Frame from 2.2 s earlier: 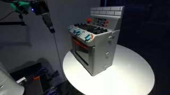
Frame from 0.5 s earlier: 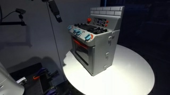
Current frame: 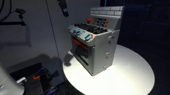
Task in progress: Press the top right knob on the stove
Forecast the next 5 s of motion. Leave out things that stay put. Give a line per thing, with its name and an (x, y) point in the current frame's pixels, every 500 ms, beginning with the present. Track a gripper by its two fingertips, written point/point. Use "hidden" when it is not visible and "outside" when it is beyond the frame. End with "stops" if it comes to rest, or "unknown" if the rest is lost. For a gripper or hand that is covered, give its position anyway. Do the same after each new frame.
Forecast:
gripper: (67, 17)/(65, 16) (78, 15)/(76, 14) (88, 14)/(85, 12) (89, 15)/(86, 13) (90, 15)/(87, 13) (97, 16)/(94, 14) (104, 18)/(101, 16) (105, 21)/(102, 19) (106, 22)/(103, 20) (107, 23)/(104, 20) (107, 23)/(104, 21)

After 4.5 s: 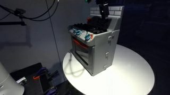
gripper: (107, 23)/(104, 20) (107, 23)/(104, 21) (108, 24)/(105, 22) (109, 24)/(106, 22) (109, 25)/(106, 22) (109, 25)/(106, 22) (110, 25)/(106, 23) (110, 25)/(107, 23) (110, 25)/(107, 22) (109, 25)/(106, 22) (105, 23)/(102, 21)

